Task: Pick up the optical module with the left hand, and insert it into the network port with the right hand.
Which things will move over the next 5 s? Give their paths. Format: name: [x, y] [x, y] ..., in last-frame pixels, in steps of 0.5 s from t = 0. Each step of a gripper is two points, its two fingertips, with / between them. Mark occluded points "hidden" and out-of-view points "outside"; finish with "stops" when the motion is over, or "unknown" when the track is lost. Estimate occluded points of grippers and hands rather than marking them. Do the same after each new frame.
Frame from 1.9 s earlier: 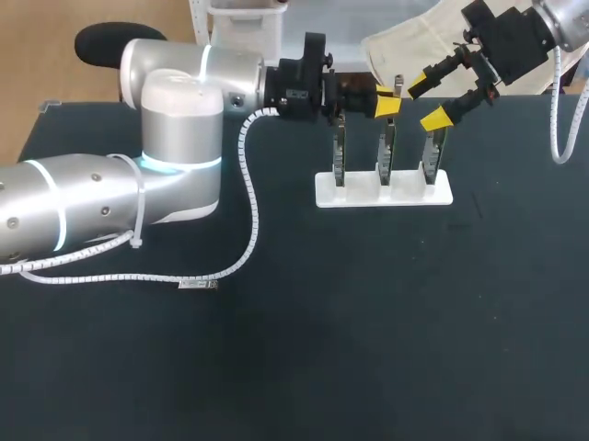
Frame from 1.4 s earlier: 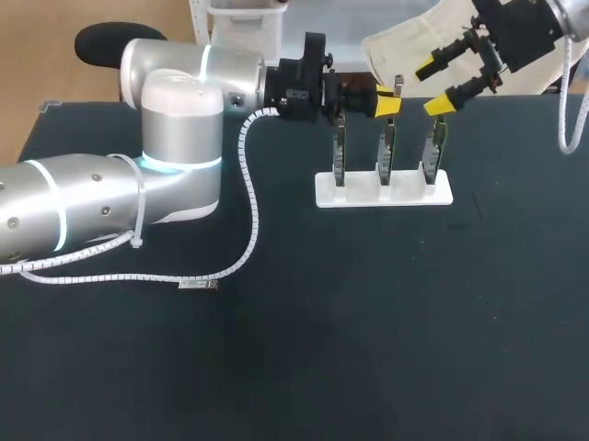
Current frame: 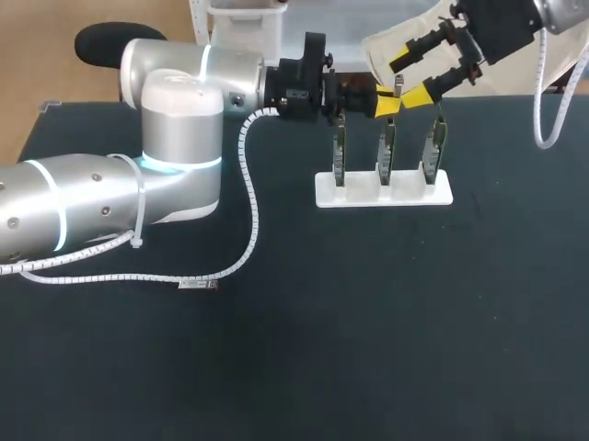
robot's left gripper: [397, 100]/[398, 104] [397, 100]/[398, 104] [397, 100]/[398, 104] [398, 101]/[399, 105] [396, 91]/[399, 113] [396, 82]/[400, 114] [383, 83]/[388, 113] [371, 92]/[377, 121] stops
robot's right gripper: [403, 100]/[391, 69] [401, 102]/[390, 70] [396, 89]/[393, 79] [396, 86]/[395, 81] stops

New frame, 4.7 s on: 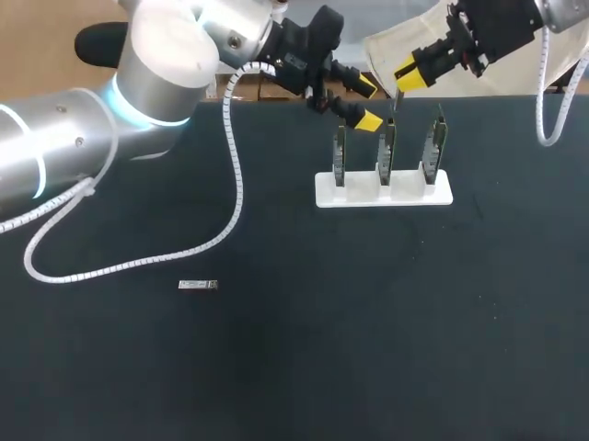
silver optical module: [399, 93] [399, 94] [395, 97] [392, 100] stops
robot's right gripper: [399, 84]/[397, 79] [398, 85]/[396, 80] [393, 91]/[391, 86] [392, 93]/[390, 87] stops

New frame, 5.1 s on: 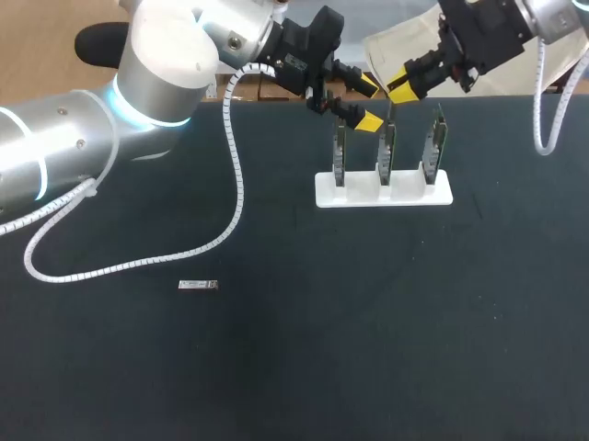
robot's right gripper: [392, 96]/[390, 90] [391, 98]/[390, 92] [391, 95]/[389, 89] [393, 94]/[391, 89] [391, 95]/[390, 90] [391, 95]/[390, 89] [391, 97]/[389, 91] [391, 101]/[390, 95] [391, 104]/[389, 98] [391, 108]/[389, 102] [394, 112]/[389, 87]

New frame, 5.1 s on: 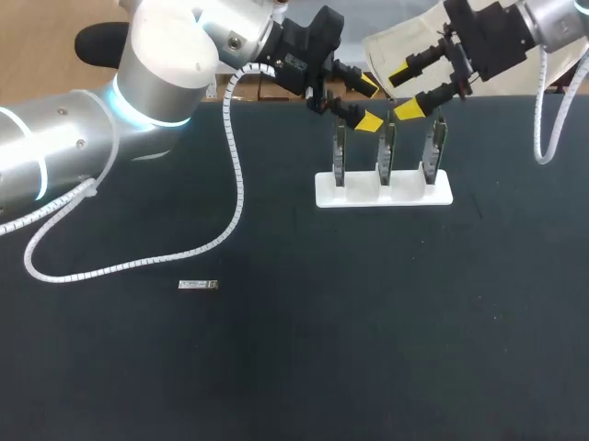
silver optical module: [390, 116] [390, 116] [390, 116] [390, 116] [390, 116] [390, 117] [390, 119] [390, 122] [390, 124] stops
robot's right gripper: [397, 112]/[391, 84] [422, 105]/[411, 79] [420, 91]/[413, 74] [407, 84]/[407, 84] [396, 87]/[396, 87] [392, 90]/[392, 90] [390, 94]/[390, 93] [389, 101]/[389, 101] [390, 106]/[390, 106] stops

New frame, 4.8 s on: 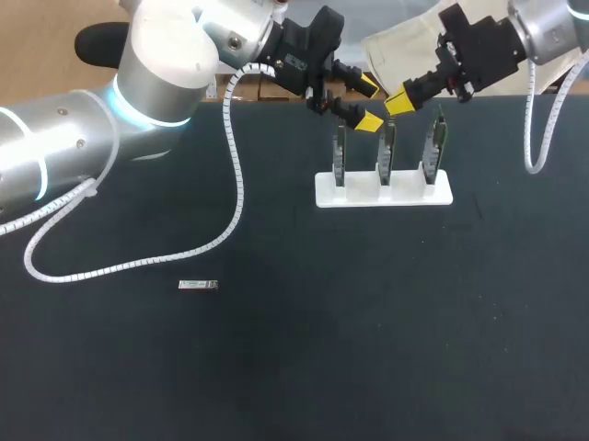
robot's left gripper: [375, 94]/[378, 124] [375, 94]/[378, 124] [375, 94]/[378, 124] [375, 94]/[378, 124] [375, 94]/[378, 124] [375, 94]/[378, 124] [375, 94]/[378, 124] [375, 94]/[378, 124] [375, 94]/[378, 124] [375, 94]/[378, 124] [381, 58]/[382, 94]
robot's right gripper: [388, 107]/[388, 107] [388, 110]/[388, 110] [388, 112]/[388, 112] [387, 110]/[387, 110] [419, 89]/[419, 89] [458, 97]/[458, 97] [470, 106]/[469, 105] [468, 107]/[468, 107] [469, 111]/[464, 102] [474, 120]/[460, 95] [474, 120]/[460, 95]

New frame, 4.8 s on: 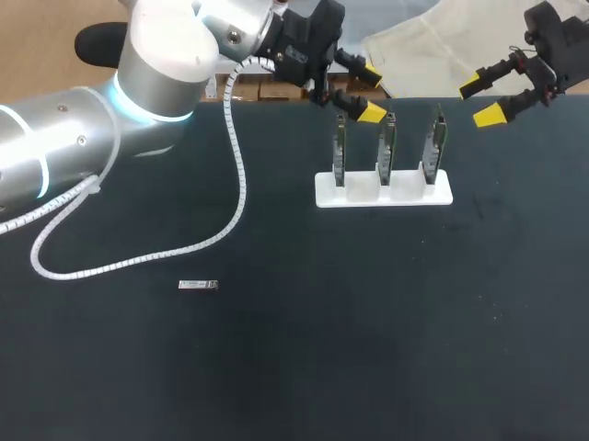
robot's left gripper: [380, 80]/[382, 113] [352, 30]/[352, 70] [251, 72]/[255, 109] [231, 113]/[244, 152] [235, 139]/[244, 187] [199, 206]/[208, 256] [180, 239]/[182, 290] [191, 251]/[189, 300] [183, 260]/[180, 309] [184, 266]/[182, 314] [184, 264]/[184, 311]

